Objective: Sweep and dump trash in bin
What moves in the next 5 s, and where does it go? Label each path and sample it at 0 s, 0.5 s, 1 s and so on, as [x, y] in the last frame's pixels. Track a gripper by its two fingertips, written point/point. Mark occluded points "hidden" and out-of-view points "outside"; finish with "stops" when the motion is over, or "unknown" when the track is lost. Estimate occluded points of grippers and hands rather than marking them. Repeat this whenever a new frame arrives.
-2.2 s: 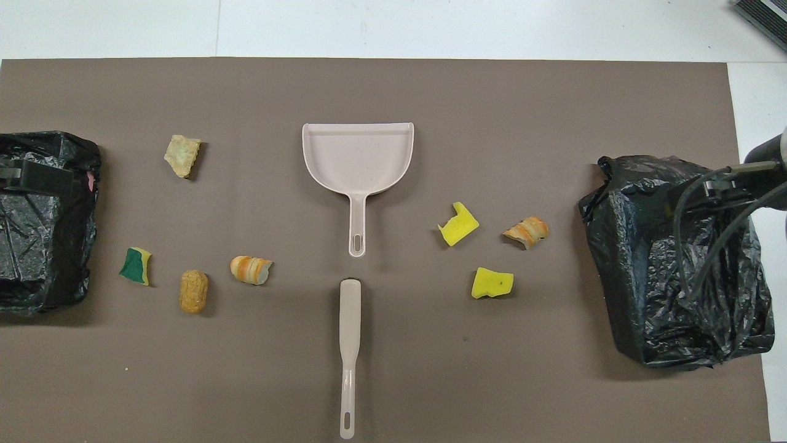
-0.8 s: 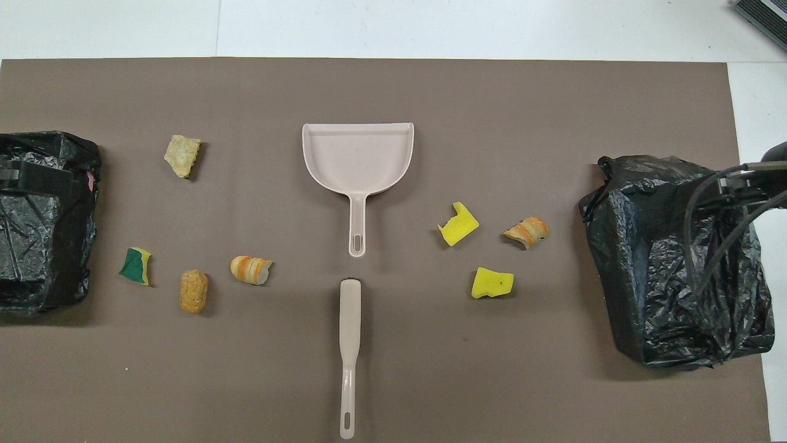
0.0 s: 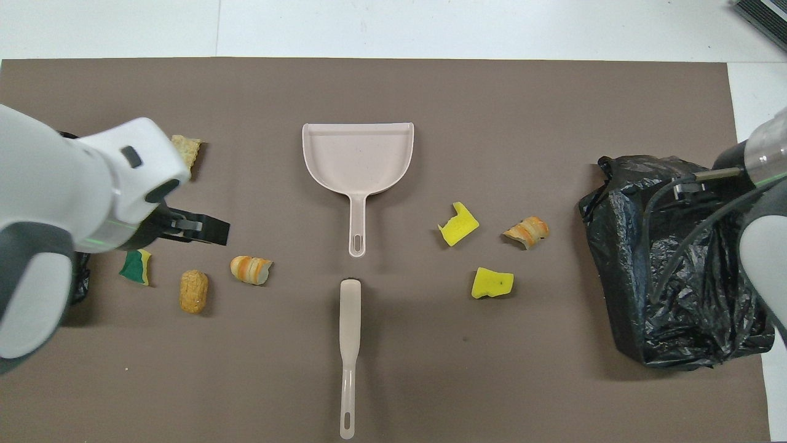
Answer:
beige dustpan: [358, 172] [358, 172] [358, 172] [358, 172] [358, 172] [358, 172] [358, 172] [358, 172] [358, 172] [359, 170] [383, 167]
beige hand brush: [349, 354] [349, 354] [349, 354] [349, 354] [346, 354] [322, 346] [261, 322] [214, 293] [162, 232] [127, 159] [130, 134]
orange striped croissant piece: [251, 269] hidden [251, 269] [251, 269] [251, 269] [251, 269] [245, 269] hidden hidden [207, 256] [207, 256]
robot's left gripper: [216, 234]/[152, 225] [302, 291]/[245, 285] [351, 338]/[301, 334] [372, 385]/[325, 379] [361, 388]/[341, 386] [328, 376]/[315, 375] [266, 351]/[252, 350] [219, 328]/[205, 328] [168, 279]/[153, 279] [116, 193]/[102, 188] [106, 140]/[94, 132]
robot's right gripper: [708, 202]/[643, 207] [648, 191]/[592, 201] [562, 186]/[509, 193] [520, 196]/[470, 200] [521, 196]/[471, 200] [519, 193]/[469, 196] [457, 202]/[408, 201] [384, 231]/[338, 228] [376, 224]/[343, 224] [367, 223]/[352, 223] [389, 205]/[373, 208]

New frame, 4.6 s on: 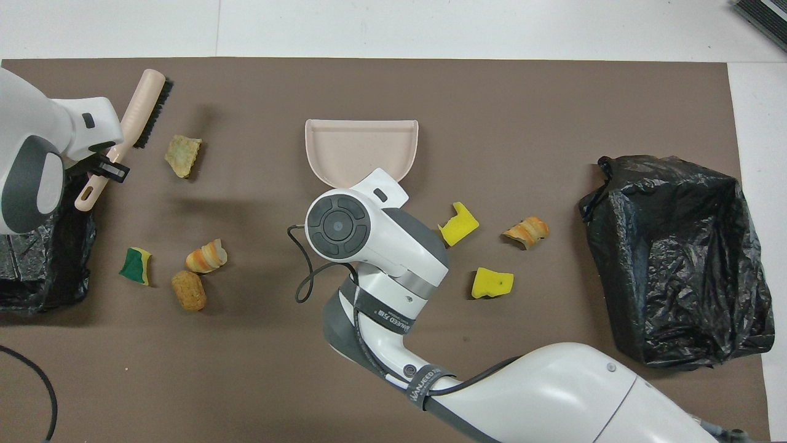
beige dustpan: [360, 169] [392, 167] [423, 165] [395, 199] [372, 228] [370, 231] [371, 231] [371, 231] [371, 231] [369, 232] [360, 233]
beige hand brush: [125, 138] [131, 132] [138, 127] [148, 180] [155, 226] [144, 245] [118, 267] [96, 302] [107, 326] [173, 320] [234, 299]
pale bread chunk with striped crust: [182, 155] [182, 155] [182, 155] [196, 195] [210, 230] [219, 236] [219, 236] [219, 236] [219, 236] [225, 229] [247, 204]
green and yellow sponge piece: [135, 266] [135, 266] [135, 266] [135, 266] [135, 266] [135, 266] [135, 266] [135, 266] [135, 266] [178, 248] [229, 221]
golden brown nugget: [188, 290] [188, 290] [188, 290] [188, 290] [188, 290] [188, 290] [188, 290] [188, 290] [188, 290] [205, 285] [260, 267]
orange striped croissant piece: [207, 256] [207, 256] [207, 256] [209, 259] [212, 264] [218, 269] [218, 269] [218, 269] [218, 269] [231, 263] [274, 240]
robot's left gripper: [114, 175]/[100, 169] [103, 133]/[92, 124] [114, 150]/[105, 140] [132, 200]/[124, 191] [131, 255]/[123, 246] [124, 276]/[111, 269] [112, 302]/[96, 300] [101, 335]/[84, 338] [115, 358]/[100, 364] [193, 348]/[179, 353] [255, 322]/[242, 326]
robot's right gripper: [367, 222]/[352, 222] [418, 193]/[402, 198] [483, 187]/[473, 201] [453, 215]/[449, 230] [430, 218]/[430, 234] stops

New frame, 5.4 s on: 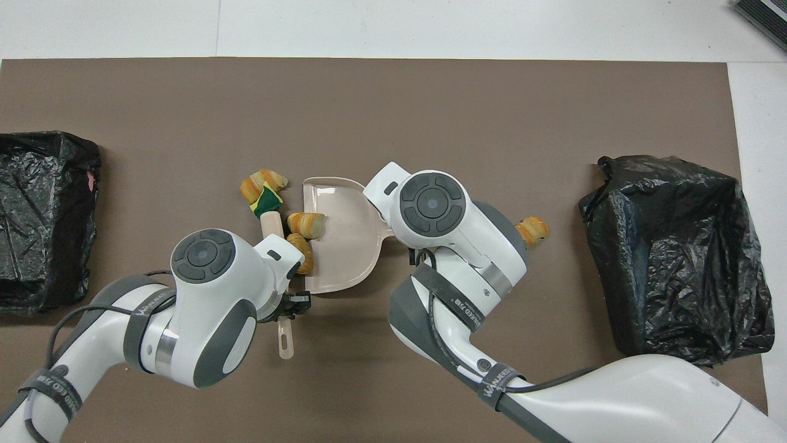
beige dustpan: [354, 234] [352, 234] [356, 232] [363, 229] [366, 231] [368, 233] [369, 232] [374, 230] [378, 228] stops
beige hand brush: [278, 283] [305, 274] [265, 244] [198, 207] [170, 193] [198, 208] [242, 238] [270, 252] [275, 255] [280, 258] [291, 266]
pale bread chunk with striped crust: [263, 186] [263, 186] [263, 186] [263, 186] [263, 186] [273, 192] [300, 206] [321, 212] [326, 212] [331, 213] [342, 218]
green and yellow sponge piece: [267, 201] [294, 200] [311, 192] [316, 191] [322, 191] [325, 191] [330, 192] [343, 192] [348, 192] [352, 192] [358, 192]
golden brown nugget: [300, 253] [349, 252] [365, 250] [371, 248] [371, 251] [370, 253] [372, 253] [379, 250] [385, 247] stops
orange striped croissant piece: [306, 224] [342, 215] [348, 212] [355, 208] [359, 211] [360, 213] [362, 212] [369, 210] [373, 208] [376, 207] [381, 207]
robot's left gripper: [290, 312]/[277, 314] [326, 308]/[313, 308] [264, 276]/[251, 275] [179, 238]/[167, 234] [151, 225]/[141, 219] [180, 236]/[171, 229] [227, 273]/[218, 265] [256, 284]/[246, 277] [265, 287]/[254, 280] [261, 291]/[251, 284] [286, 299]/[275, 292]
robot's right gripper: [412, 219]/[413, 234] [412, 220]/[413, 235] [416, 216]/[417, 232] [423, 214]/[423, 230] [426, 226]/[425, 242] [427, 227]/[425, 243] [428, 227]/[426, 243] [435, 223]/[434, 239] [444, 220]/[442, 236] stops

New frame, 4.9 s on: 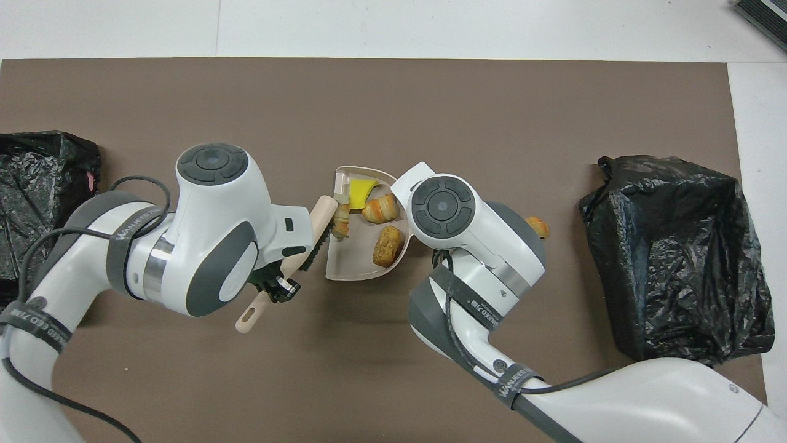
beige dustpan: [380, 226] [376, 220] [390, 203] [447, 174] [544, 170] [666, 206] [739, 252] [769, 269] [777, 264] [735, 236] [667, 201]
beige hand brush: [290, 262] [294, 290] [266, 309] [283, 335] [314, 360] [332, 386] [342, 393] stops
pale bread chunk with striped crust: [341, 217] [348, 224] [361, 207] [419, 182] [513, 182] [631, 220] [701, 267] [691, 296] [684, 302] stops
green and yellow sponge piece: [360, 192] [342, 194] [358, 178] [414, 150] [502, 150] [612, 188] [679, 234] [668, 253] [660, 256] hidden hidden
golden brown nugget: [387, 246] [381, 241] [396, 225] [458, 198] [552, 195] [674, 228] [746, 271] [726, 292] [713, 294] stops
orange striped croissant piece: [381, 208] [379, 204] [394, 187] [451, 159] [541, 154] [653, 184] [723, 229] [701, 250] [684, 259] hidden hidden
robot's left gripper: [277, 295]/[266, 288] [287, 324]/[274, 317] [263, 345]/[247, 344] [287, 369]/[272, 369] [324, 396]/[309, 396] [339, 424]/[325, 425] [353, 431]/[340, 432] [356, 424]/[336, 426] [357, 355]/[306, 356] [290, 260]/[233, 261] [192, 235]/[125, 234]
robot's right gripper: [443, 220]/[442, 235] [439, 218]/[437, 233] [447, 204]/[445, 219] [522, 167]/[521, 183] [613, 157]/[614, 173] [754, 176]/[760, 195] outside outside outside outside [772, 192]/[769, 213]

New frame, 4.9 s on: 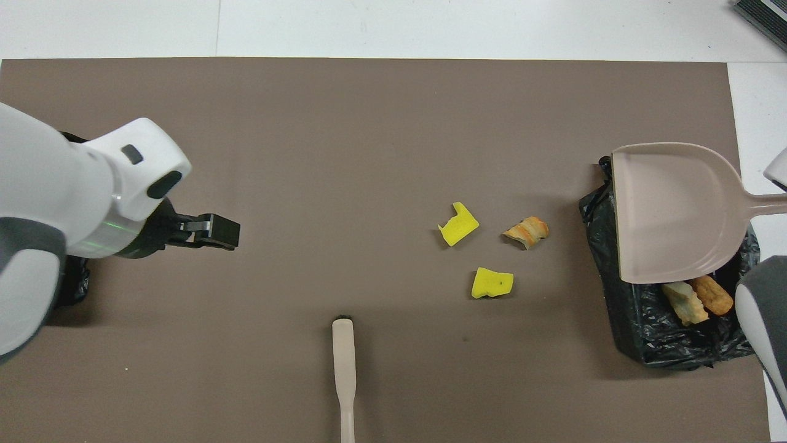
beige dustpan: [694, 210] [600, 178] [519, 166] [424, 168] [353, 183] [336, 187] stops
robot's left gripper: [231, 241]/[168, 241] [131, 221]/[58, 214] [130, 226]/[57, 215] [112, 227]/[39, 217] [103, 226]/[29, 217] [100, 225]/[26, 217] [100, 225]/[26, 217] [100, 225]/[26, 217] [100, 225]/[26, 217] [106, 226]/[32, 217] [211, 192]/[147, 182]
robot's right gripper: outside [687, 209]/[676, 227] [570, 226]/[553, 234] [436, 231]/[419, 233] [351, 240]/[336, 240] [348, 241]/[315, 240] [360, 280]/[308, 279] [373, 386]/[321, 388] [378, 422]/[330, 427] [367, 436]/[330, 440] [362, 438]/[335, 442]

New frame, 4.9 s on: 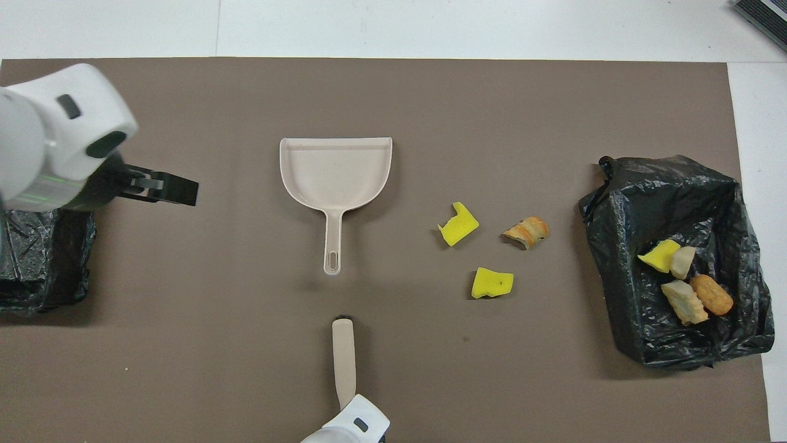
beige dustpan: [336, 187] [336, 187] [336, 187] [336, 187] [343, 186] [326, 188] [310, 197] [302, 224] [314, 248] [315, 257] [311, 260]
beige hand brush: [346, 391] [346, 391] [385, 369] [450, 328] [536, 281] [525, 277] [507, 276] [505, 283] [489, 300] [440, 294] [373, 293]
notched yellow sponge piece: [459, 225] [459, 225] [459, 225] [459, 225] [459, 225] [459, 225] [448, 226] [428, 229] [428, 229] [402, 221] [340, 225]
yellow sponge piece: [492, 283] [492, 283] [492, 283] [492, 283] [492, 283] [488, 285] [474, 291] [455, 300] [452, 300] [421, 301] hidden
curved orange striped croissant piece: [526, 231] [526, 231] [526, 231] [526, 231] [526, 231] [507, 235] [476, 243] [439, 253] [439, 253] [410, 258] [320, 262]
robot's left gripper: [189, 195]/[122, 185] [318, 202]/[269, 192] [350, 230]/[306, 220] [345, 232]/[310, 224] [334, 232]/[319, 228] [311, 226]/[297, 219] [259, 222]/[251, 208] [239, 241]/[236, 225] [253, 263]/[251, 247] [252, 269]/[250, 253] [248, 275]/[247, 259]
robot's right gripper: [362, 439]/[336, 442] [360, 431]/[337, 434] [380, 412]/[367, 412] [455, 365]/[441, 362] [540, 310]/[526, 309] [558, 300]/[545, 302] [505, 310]/[493, 314] [521, 316]/[508, 318] [498, 340]/[486, 341] [449, 326]/[436, 327] [370, 328]/[358, 329]

